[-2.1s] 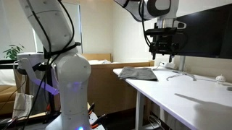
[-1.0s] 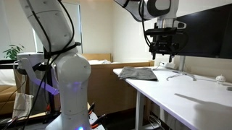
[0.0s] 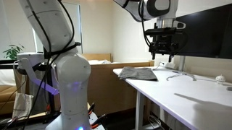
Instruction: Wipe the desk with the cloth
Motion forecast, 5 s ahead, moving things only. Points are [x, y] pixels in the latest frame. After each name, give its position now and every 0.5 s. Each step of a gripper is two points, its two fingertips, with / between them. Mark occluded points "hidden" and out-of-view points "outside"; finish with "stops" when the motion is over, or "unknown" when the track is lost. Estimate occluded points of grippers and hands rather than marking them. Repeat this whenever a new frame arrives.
gripper: [169, 62]/[154, 60] [161, 60]/[148, 59] [152, 59]/[140, 59] [139, 58]/[130, 58] [131, 58]/[124, 58] [131, 56]/[124, 57] [132, 56]/[126, 56] [132, 61]/[126, 60] [137, 66]/[131, 65] [140, 69]/[134, 68] [140, 73]/[134, 72]

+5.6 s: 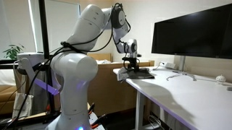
gray cloth: [134, 73] [132, 73] [131, 73] [132, 73] [136, 74] [143, 78] [149, 81] [156, 84] [166, 89] [178, 95] [193, 102]
gripper: [135, 74]/[132, 73] [133, 72]/[132, 72] [131, 72]/[131, 72] [132, 72]/[132, 72] [138, 73]/[137, 73] [145, 77]/[144, 77] [150, 79]/[150, 79] [158, 83]/[157, 82] [169, 86]/[168, 86] [179, 90]/[178, 89] [198, 95]/[197, 94]

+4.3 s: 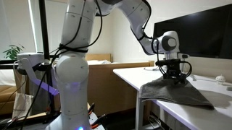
gray cloth: [174, 92] [188, 100] [204, 107] hidden hidden hidden hidden hidden [223, 109] [210, 101] [196, 94]
gripper: [175, 88]/[174, 88] [190, 93]/[189, 93] [216, 99]/[214, 99] outside outside outside outside outside outside [214, 98]/[212, 98] [189, 92]/[188, 91]

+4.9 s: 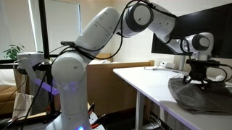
gray cloth: [199, 95] [187, 91] [168, 87] [154, 83] [141, 80] [127, 76] [125, 73] [128, 71] [136, 72] [147, 75] [159, 79]
gripper: [195, 93]/[194, 93] [177, 88]/[176, 88] [160, 84]/[159, 84] [147, 83]/[146, 83] [137, 79]/[137, 79] [125, 74]/[125, 74] [125, 72]/[125, 72] [130, 71]/[129, 71] [138, 72]/[138, 72] [150, 72]/[149, 72] [161, 75]/[161, 75]

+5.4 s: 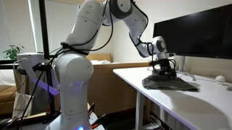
gray cloth: [168, 83] [181, 87] [196, 91] [206, 95] [212, 99] [216, 101] [215, 100] [206, 96] [194, 91] [189, 88] [206, 97]
gripper: [170, 81]/[169, 81] [182, 85]/[181, 85] [202, 86]/[201, 86] outside outside outside outside [219, 98]/[217, 97] [187, 87]/[186, 86] [195, 89]/[193, 89] [226, 101]/[224, 101]

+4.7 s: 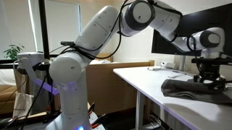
gray cloth: [198, 91] [213, 102] [227, 115] hidden hidden hidden [228, 112] [220, 102] [211, 92] [195, 85] [183, 81]
gripper: [207, 94]/[205, 93] outside outside outside outside outside outside outside [228, 97]/[226, 97] [205, 91]/[204, 90] [189, 87]/[188, 87]

